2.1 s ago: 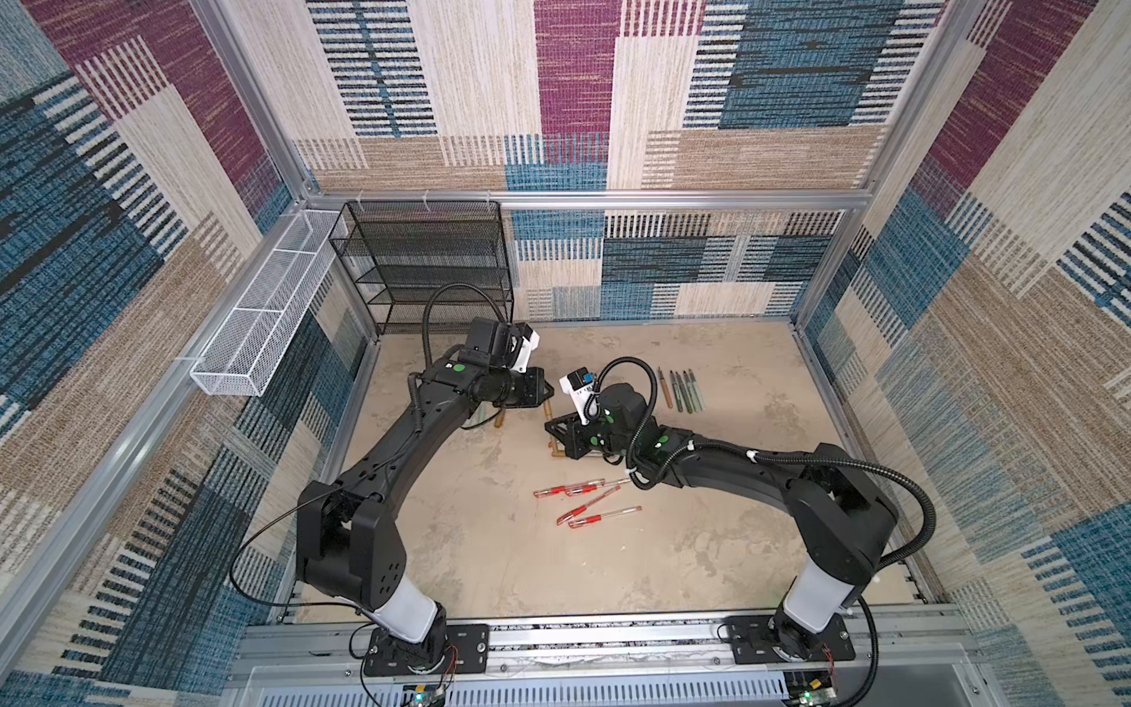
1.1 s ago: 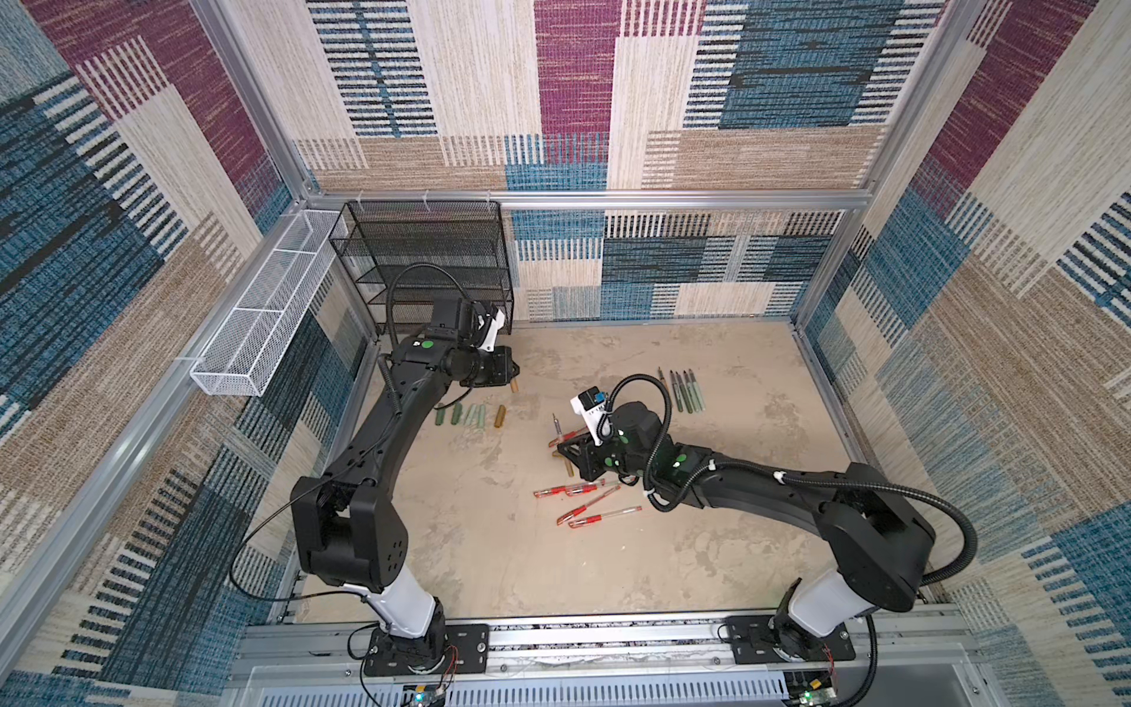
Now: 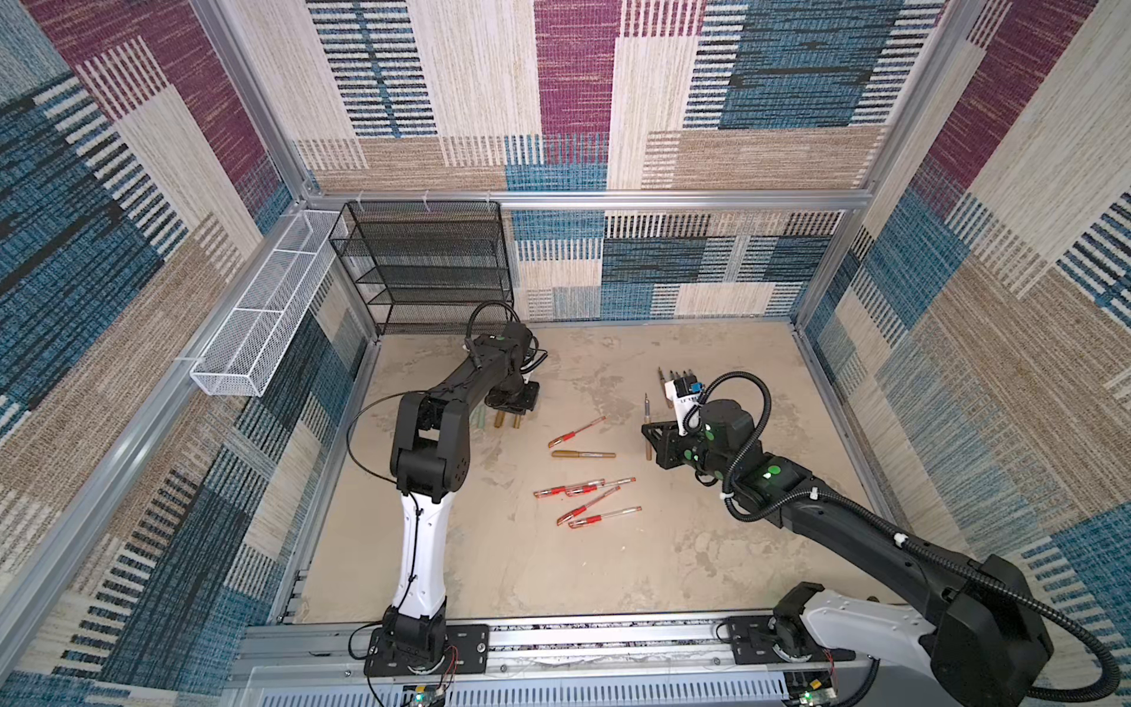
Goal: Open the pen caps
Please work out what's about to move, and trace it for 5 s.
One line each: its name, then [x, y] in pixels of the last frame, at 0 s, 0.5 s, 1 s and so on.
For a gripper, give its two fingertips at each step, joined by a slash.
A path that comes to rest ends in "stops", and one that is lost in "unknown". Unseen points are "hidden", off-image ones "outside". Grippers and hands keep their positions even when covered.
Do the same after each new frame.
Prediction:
brown pen body: [647, 426] [647, 425] [648, 421] [647, 396] stops
robot's left gripper: [520, 411]/[524, 412] [513, 410]/[523, 412] [508, 395]/[525, 398] [493, 398]/[528, 404] [483, 410]/[524, 421] [464, 416]/[507, 423] [461, 412]/[504, 417] stops
robot's right gripper: [644, 428]/[647, 427] [644, 428]/[647, 427] [645, 423]/[649, 423] [645, 395]/[648, 395] [645, 384]/[649, 383] [649, 391]/[652, 391] [653, 393]/[657, 393] [649, 388]/[658, 388] [651, 390]/[664, 391] [619, 429]/[633, 421] [589, 453]/[599, 438]

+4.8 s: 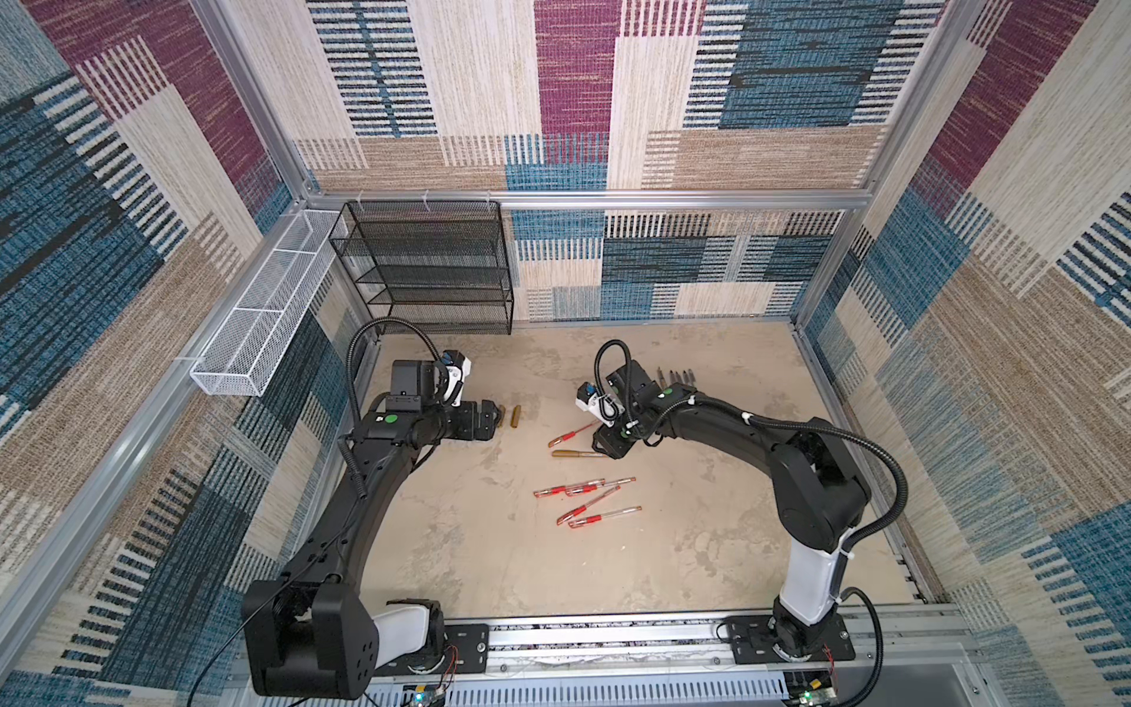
brown pen body: [588, 454] [588, 454] [586, 454] [581, 453] [562, 438] [543, 439] [534, 443] [532, 442] [537, 444] [554, 454] [585, 461]
brown pen cap: [564, 454] [564, 454] [560, 450] [555, 442] [540, 415] [530, 416] [522, 420] [520, 419] [521, 421] [525, 406] [525, 399]
robot's left gripper: [457, 411]/[499, 415] [454, 411]/[497, 414] [454, 413]/[497, 415] [455, 413]/[497, 415] [477, 416]/[513, 412] [508, 414]/[528, 405] [523, 408]/[524, 407] [521, 407]/[524, 406] [523, 413]/[526, 411] [520, 381]/[524, 379] [532, 396]/[536, 395]
robot's right gripper: [595, 448]/[606, 434] [585, 458]/[594, 443] [590, 464]/[593, 458] [587, 465]/[589, 461] [561, 438]/[563, 435] [540, 436]/[543, 434] [529, 444]/[532, 441] [518, 439]/[524, 434] [524, 446]/[527, 444] [549, 475]/[552, 472] [575, 463]/[578, 461]

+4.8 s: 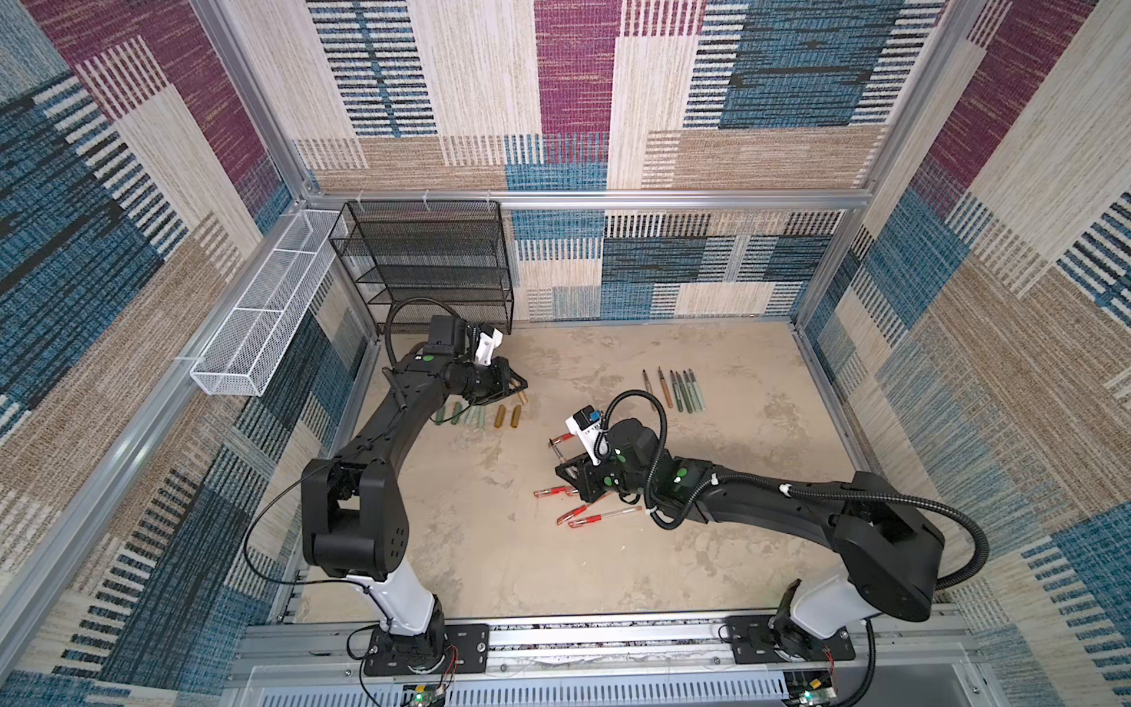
brown pen body: [567, 465] [605, 457] [625, 456] [628, 458] [629, 442] [630, 416] [635, 395] stops
brown pen cap: [521, 392] [529, 408] stops
robot's left gripper: [523, 386]/[526, 385] [533, 405]/[538, 404] [530, 411]/[535, 411] [524, 412]/[538, 413] [522, 397]/[541, 399] [501, 407]/[534, 412] [470, 416]/[514, 421] [446, 414]/[490, 412] stops
robot's right gripper: [557, 470]/[560, 468] [597, 456]/[601, 454] [617, 458]/[621, 457] [620, 460]/[624, 459] [620, 445]/[624, 444] [621, 413]/[625, 413] [631, 396]/[635, 396] [631, 389]/[635, 389] [632, 389]/[636, 389] [632, 388]/[640, 387] [607, 378]/[622, 377]

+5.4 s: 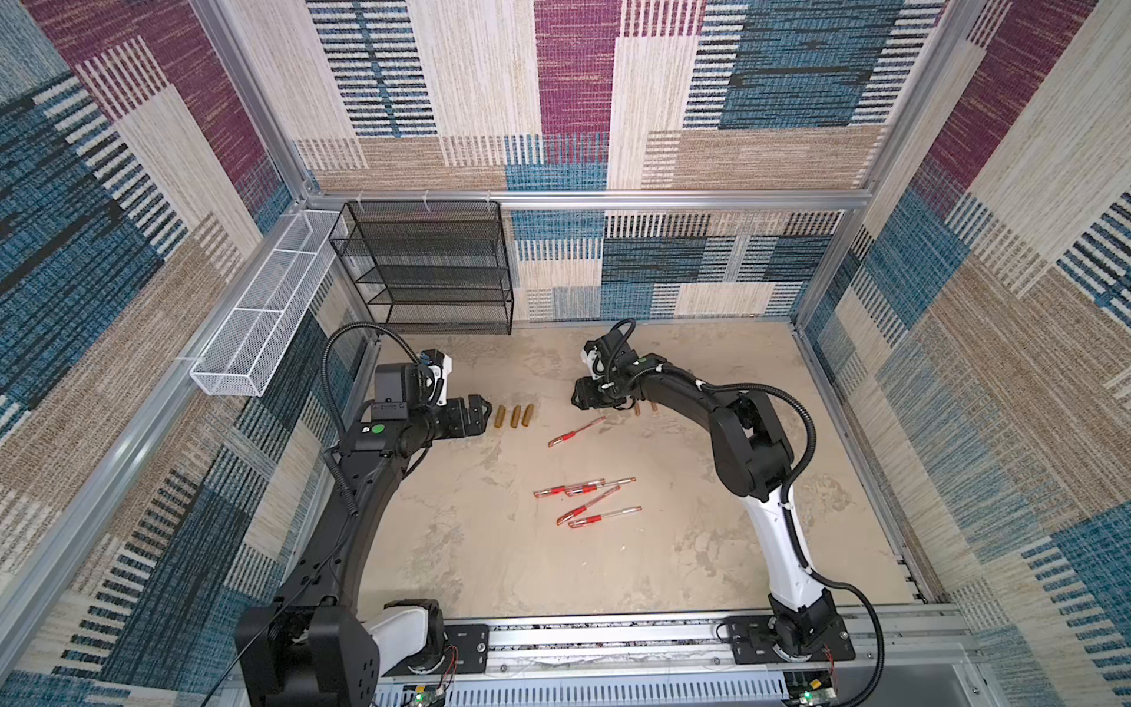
red and clear pen: [578, 430] [578, 430] [580, 444] [580, 449] [580, 449] [581, 443] [576, 442] [556, 450] [529, 454] stops
red and clear pen cap: [558, 438] [558, 438] [555, 437] [557, 435] [557, 435] [561, 426] [560, 419] [543, 421] [519, 426] [513, 425] [510, 423]
robot's left gripper: [446, 411]/[489, 408] [447, 411]/[490, 407] [447, 411]/[490, 407] [446, 411]/[488, 406] [444, 410]/[487, 406] [443, 410]/[486, 405] [461, 405]/[498, 399] [501, 412]/[526, 408] [509, 412]/[521, 409] stops
robot's right gripper: [574, 400]/[592, 398] [577, 416]/[595, 415] [581, 447]/[599, 445] [582, 452]/[601, 445] [578, 455]/[590, 446] [580, 447]/[583, 445] [580, 438]/[582, 437] [553, 448]/[555, 447] [526, 453]/[527, 452] [519, 451]/[521, 450] [512, 450]/[518, 447]

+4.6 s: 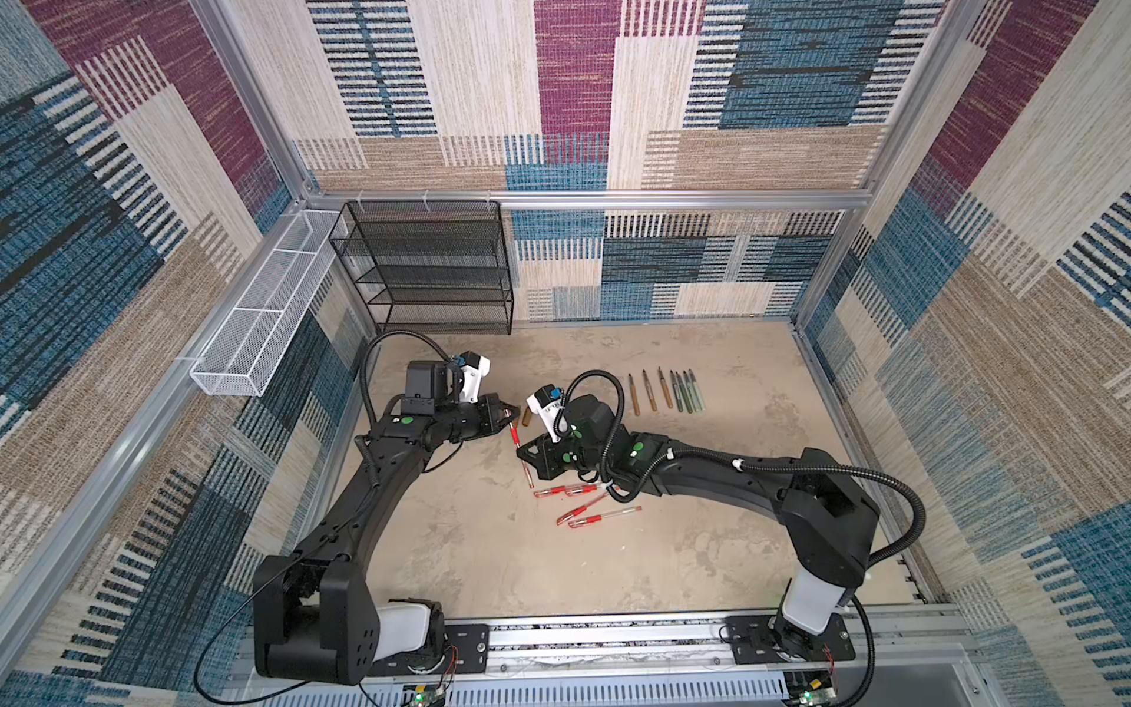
red and clear pen: [523, 454] [520, 454] [521, 463] [551, 459] [613, 442] [660, 436] [690, 436] [705, 442] [714, 453] [718, 462] [718, 464]
red and clear pen cap: [512, 424] [509, 423] [493, 412] hidden hidden hidden [443, 483] stops
robot's left gripper: [515, 412]/[516, 412] [512, 411]/[514, 410] [494, 400]/[497, 399] [463, 402]/[467, 402] [447, 457]/[451, 458] [446, 469]/[450, 470] [448, 477]/[454, 477] [438, 463]/[458, 465] [428, 431]/[466, 433] stops
robot's right gripper: [519, 451]/[521, 450] [511, 450]/[517, 447] [516, 462]/[518, 461] [540, 470]/[542, 468] [608, 437]/[611, 436] [663, 435]/[666, 435] [686, 435]/[689, 435] [700, 440]/[703, 440] [708, 446]/[711, 446] [715, 461]/[718, 461] [710, 458]/[721, 457]

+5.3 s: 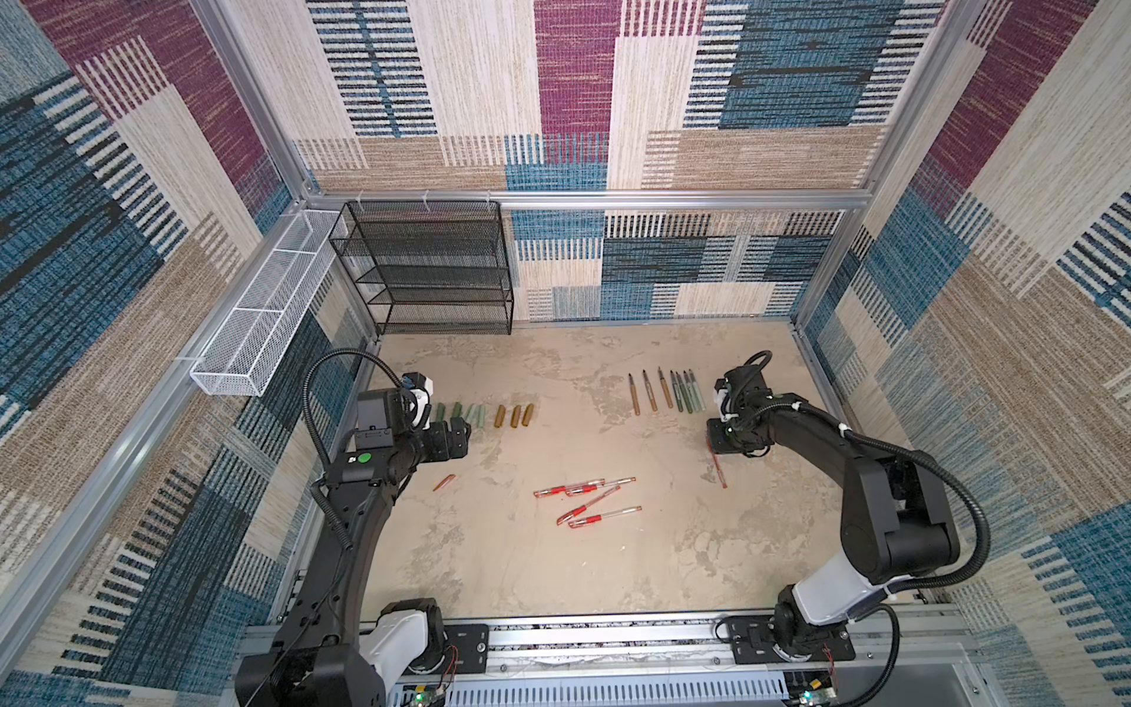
red and clear pen: [569, 488] [569, 488] [569, 488] [569, 488] [571, 482] [580, 464] [580, 456] [570, 438] [533, 438] [514, 444] [512, 444]
robot's left gripper: [425, 433]/[469, 429] [422, 430]/[467, 426] [420, 431]/[465, 427] [418, 431]/[463, 426] [417, 431]/[462, 426] [417, 431]/[462, 425] [419, 431]/[463, 425] [445, 425]/[481, 418] [480, 417]/[503, 411] [494, 414]/[503, 410] [497, 413]/[499, 412]
robot's right gripper: [711, 445]/[725, 444] [635, 448]/[652, 440] [554, 479]/[569, 459] [546, 492]/[556, 470] [550, 482]/[558, 464] [567, 469]/[577, 450] [584, 466]/[587, 460] [571, 429]/[573, 427] [531, 442]/[533, 439] [515, 447]/[517, 444] [513, 447]/[516, 444]

